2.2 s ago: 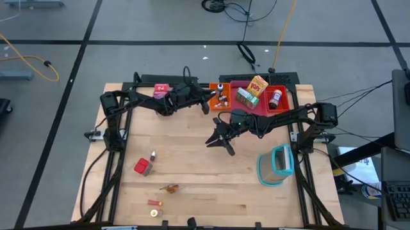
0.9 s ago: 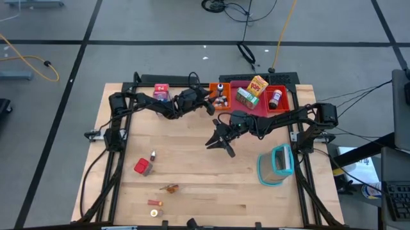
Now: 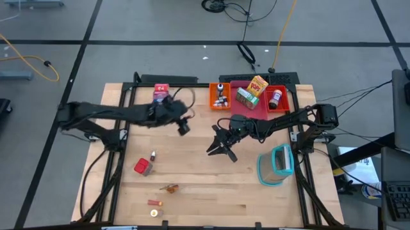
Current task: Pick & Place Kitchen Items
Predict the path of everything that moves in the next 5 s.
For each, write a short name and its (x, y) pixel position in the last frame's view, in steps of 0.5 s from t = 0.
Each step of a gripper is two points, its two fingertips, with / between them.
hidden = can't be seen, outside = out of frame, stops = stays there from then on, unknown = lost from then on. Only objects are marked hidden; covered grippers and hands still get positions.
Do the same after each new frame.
amber translucent plastic piece: (170, 188) (170, 188) (171, 188) (173, 186) (174, 185) (181, 177) (192, 165) (200, 156) stops
robot's left gripper: (187, 109)/(191, 116) (174, 155)/(175, 164) (165, 180)/(164, 189) (167, 188)/(166, 196) (169, 188)/(169, 188) (179, 179)/(179, 179) (189, 162)/(189, 162) (197, 153)/(197, 153) stops
robot's right gripper: (208, 154)/(207, 152) (208, 154)/(207, 152) (208, 154)/(207, 151) (208, 154)/(207, 151) (208, 154)/(207, 151) (208, 154)/(207, 151) (208, 153)/(206, 151) (206, 152)/(205, 149) (206, 146)/(205, 144) (210, 149)/(208, 147) (208, 152)/(205, 146)

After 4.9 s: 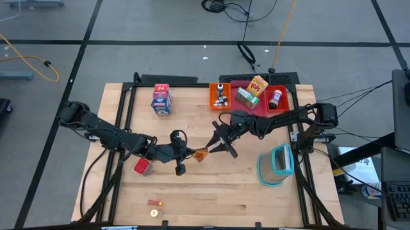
amber translucent plastic piece: (200, 154) (201, 153) (201, 153) (201, 153) (205, 148) (222, 128) (250, 102) (270, 92) (278, 89) (279, 87) (274, 86)
robot's right gripper: (209, 152)/(206, 147) (206, 152)/(203, 147) (204, 150)/(204, 150) (204, 150)/(204, 150) (205, 143)/(205, 143) (225, 121)/(225, 121) (255, 99)/(255, 99) (275, 89)/(275, 89) (282, 88)/(282, 88) (281, 86)/(281, 86) (278, 85)/(278, 85)

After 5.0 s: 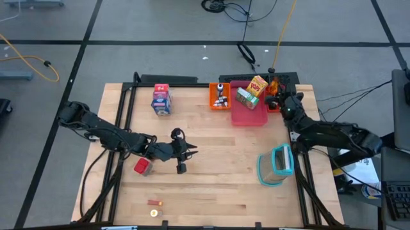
robot's left gripper: (198, 147)/(198, 151) (198, 147)/(198, 151) (198, 147)/(198, 151) (198, 147)/(198, 151) (198, 147)/(198, 151) (197, 147)/(198, 151) (197, 147)/(198, 151) (197, 147)/(198, 151) (193, 145)/(194, 148) (174, 148)/(176, 151) (157, 151)/(159, 153)
robot's right gripper: (278, 85)/(278, 85) (278, 85)/(278, 85) (277, 86)/(279, 86) (275, 86)/(281, 85) (274, 86)/(281, 86) (258, 91)/(263, 88) (243, 110)/(245, 105) (240, 129)/(240, 123) (240, 136)/(239, 129) stops

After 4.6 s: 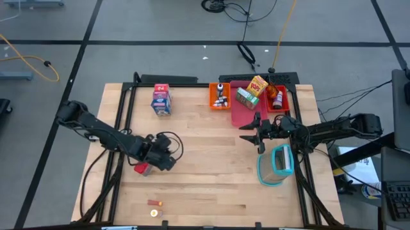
dark battery with silver top: hidden hidden hidden hidden hidden hidden hidden hidden (187, 142) (194, 138) (197, 134)
robot's left gripper: (169, 149)/(171, 152) (155, 152)/(158, 154) (150, 153)/(153, 155) (150, 155)/(153, 157) (150, 156)/(153, 158) (150, 157)/(153, 159) (152, 157)/(153, 157) (160, 149)/(161, 150) (185, 145)/(185, 147) (197, 138)/(197, 140) (199, 133)/(199, 136)

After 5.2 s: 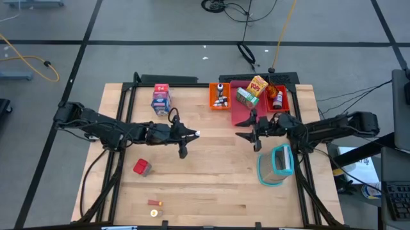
dark battery with silver top: (197, 134) (198, 134) (198, 134) (198, 134) (198, 134) (198, 134) (198, 130) (202, 122) (207, 109) (213, 96) hidden
robot's right gripper: (235, 133)/(235, 125) (219, 135)/(218, 127) (207, 135)/(206, 128) (197, 139)/(195, 132) (196, 137)/(196, 135) (196, 137)/(196, 135) (197, 131)/(196, 129) (199, 120)/(199, 118) (207, 101)/(207, 100) (213, 93)/(214, 91) (213, 95)/(214, 94)

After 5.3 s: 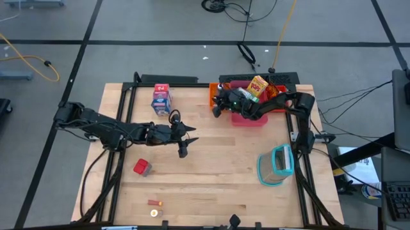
robot's left gripper: (196, 129)/(199, 138) (196, 129)/(199, 138) (196, 129)/(199, 138) (196, 129)/(198, 138) (187, 130)/(190, 138) (165, 122)/(172, 127) (152, 118)/(159, 121) (150, 114)/(158, 117) (148, 110)/(159, 115) (149, 105)/(158, 110) (157, 107)/(160, 110)
robot's right gripper: (212, 98)/(213, 97) (212, 98)/(213, 96) (211, 98)/(213, 96) (209, 98)/(210, 96) (201, 112)/(202, 110) (198, 121)/(199, 119) stops

